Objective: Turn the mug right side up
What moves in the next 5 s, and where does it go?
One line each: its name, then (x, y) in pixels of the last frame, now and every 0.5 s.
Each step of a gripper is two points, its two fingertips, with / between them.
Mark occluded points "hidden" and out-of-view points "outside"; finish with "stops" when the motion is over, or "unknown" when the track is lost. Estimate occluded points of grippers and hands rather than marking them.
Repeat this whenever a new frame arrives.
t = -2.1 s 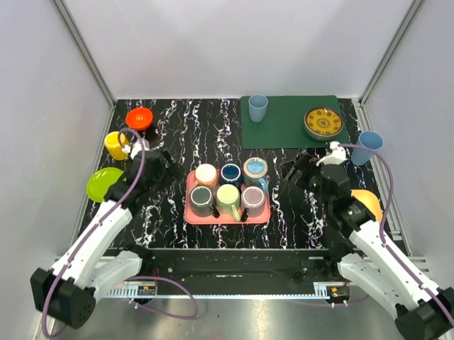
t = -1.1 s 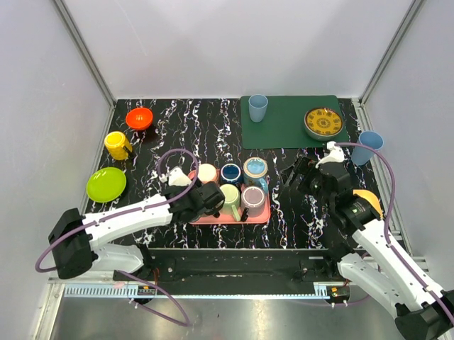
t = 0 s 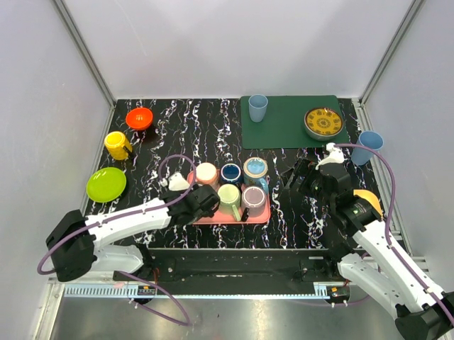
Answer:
dark grey mug: hidden (201, 200) (203, 199) (203, 199) (203, 199) (203, 199) (203, 199) (202, 198) (202, 190) (220, 155) (247, 144)
robot's left gripper: (197, 212)/(208, 203) (191, 211)/(207, 202) (196, 209)/(208, 205) (199, 209)/(205, 207) (201, 210)/(205, 208) (199, 210)/(205, 208) (196, 210)/(206, 206) (200, 208)/(201, 208) (197, 209)/(199, 208) (221, 168)/(222, 167) (244, 163)/(245, 163)
robot's right gripper: (282, 175)/(303, 180) (281, 176)/(302, 182) (281, 177)/(301, 182) (280, 178)/(301, 183) (279, 179)/(300, 184) (278, 181)/(298, 187) (279, 181)/(299, 186) (279, 182)/(299, 186) (272, 185)/(287, 186) (258, 182)/(262, 177) (250, 172)/(252, 170)

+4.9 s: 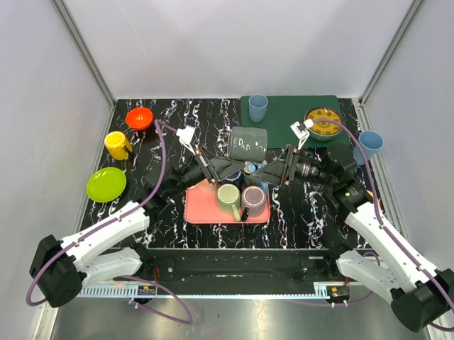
dark grey mug: (248, 144) (247, 140) (250, 136) (246, 135) (252, 133) hidden hidden hidden hidden (331, 152) (331, 152)
robot's left gripper: (243, 162)/(244, 162) (243, 160)/(243, 160) (248, 157)/(249, 157) (246, 158)/(246, 158) (239, 164)/(241, 167) (182, 166)/(194, 159) (177, 179)/(195, 172) (177, 181)/(195, 173) (179, 181)/(198, 175) (188, 187)/(206, 184) (192, 189)/(210, 187)
robot's right gripper: (251, 175)/(253, 173) (246, 167)/(246, 166) (245, 165)/(245, 165) (244, 165)/(244, 165) (252, 161)/(253, 160) (300, 162)/(302, 162) (312, 174)/(314, 175) (318, 171)/(321, 172) (303, 156)/(318, 164) (275, 180)/(291, 182) (259, 182)/(275, 179)

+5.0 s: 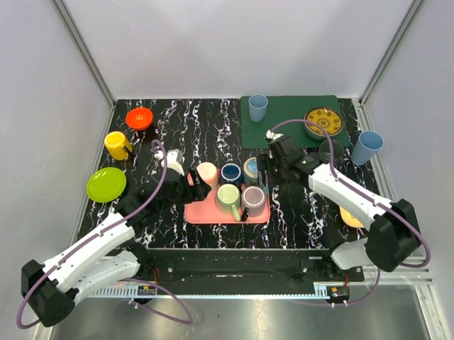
light blue butterfly mug: (255, 174) (255, 174) (255, 174) (260, 175) (266, 177) (263, 152) (236, 134) (230, 128) (237, 126) (238, 129) (235, 105)
robot's left gripper: (193, 189)/(210, 187) (193, 188)/(210, 187) (194, 189)/(211, 188) (194, 189)/(211, 188) (193, 189)/(210, 187) (197, 175)/(213, 173) (223, 169)/(225, 170) (233, 149)/(233, 151) (243, 141)/(243, 141) (241, 145)/(241, 145) (230, 108)/(234, 108)
robot's right gripper: (259, 182)/(276, 180) (259, 180)/(270, 178) (261, 184)/(265, 183) (264, 181)/(267, 180) (271, 180)/(275, 179) (270, 157)/(274, 157) (243, 139)/(245, 141) (240, 139)/(240, 140) (243, 145)/(244, 145) (241, 153)/(246, 154) (274, 152)/(292, 156)

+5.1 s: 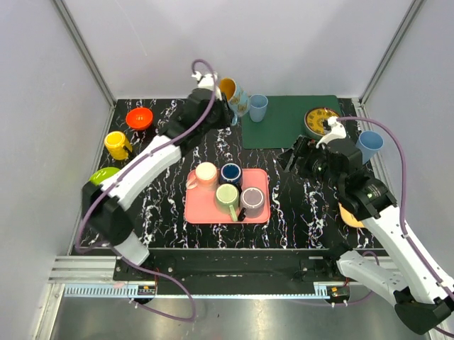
light blue butterfly mug: (235, 98) (233, 123) (227, 113) (217, 112) (227, 112) stops
robot's left gripper: (228, 114)/(233, 113) (225, 128)/(229, 129) (220, 121)/(224, 121) (210, 118)/(214, 118) (216, 121)/(228, 121) (183, 108)/(207, 106) (173, 177)/(194, 185) (184, 173)/(201, 183) (188, 179)/(199, 185) (198, 189)/(206, 194) (195, 189)/(205, 194)
robot's right gripper: (277, 157)/(296, 160) (278, 169)/(297, 172) (275, 170)/(294, 174) (276, 172)/(295, 176) (275, 174)/(295, 177) (274, 178)/(292, 181) (268, 181)/(284, 183) (268, 182)/(283, 183) stops

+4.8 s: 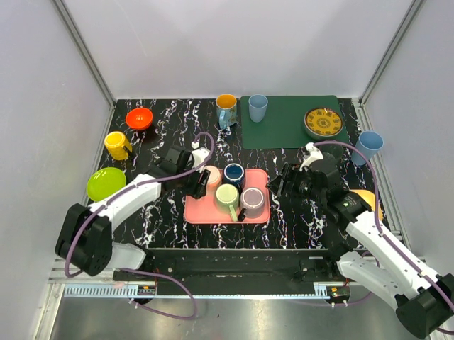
peach mug: (209, 179) (210, 179) (205, 181) (208, 152) (224, 136) (232, 135) (230, 132) (226, 132) (272, 130) hidden (304, 150)
robot's left gripper: (195, 187)/(205, 193) (199, 186)/(206, 190) (201, 188)/(203, 189) (197, 161)/(199, 162) (226, 151)/(227, 151) (232, 155)/(232, 155) (231, 151)/(231, 152) (230, 151)/(230, 152) (172, 150)/(184, 148) (173, 169)/(192, 161) (181, 174)/(200, 167)
robot's right gripper: (268, 185)/(283, 186) (268, 185)/(283, 187) (268, 187)/(283, 188) (259, 180)/(273, 181) (244, 173)/(248, 172) (236, 159)/(238, 159) (230, 157)/(230, 157) (229, 159)/(229, 159) (266, 149)/(267, 149) (298, 168)/(299, 169) (303, 169)/(304, 170)

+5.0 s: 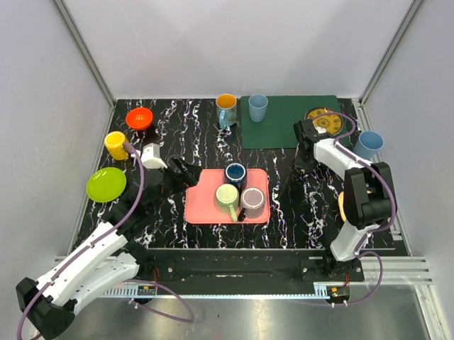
light green mug: (227, 199) (227, 199) (227, 199) (227, 199) (227, 199) (227, 199) (225, 198) (223, 198) (222, 198) (221, 198) (209, 175)
robot's left gripper: (181, 174)/(200, 167) (185, 175)/(203, 169) (190, 177)/(211, 172) (197, 183)/(219, 177) (221, 202)/(240, 201) (218, 209)/(234, 204) (224, 207)/(231, 204) (213, 210)/(224, 207) (211, 210)/(224, 208) (221, 211)/(221, 211) (208, 195)/(210, 194)
robot's right gripper: (303, 169)/(305, 170) (294, 167)/(306, 171) (277, 153)/(294, 157) (262, 183)/(278, 185) (260, 184)/(275, 185) (262, 183)/(277, 184) (262, 185)/(277, 185) (260, 185)/(275, 186) (259, 186)/(274, 186) (258, 185)/(273, 186) (256, 177)/(271, 176)

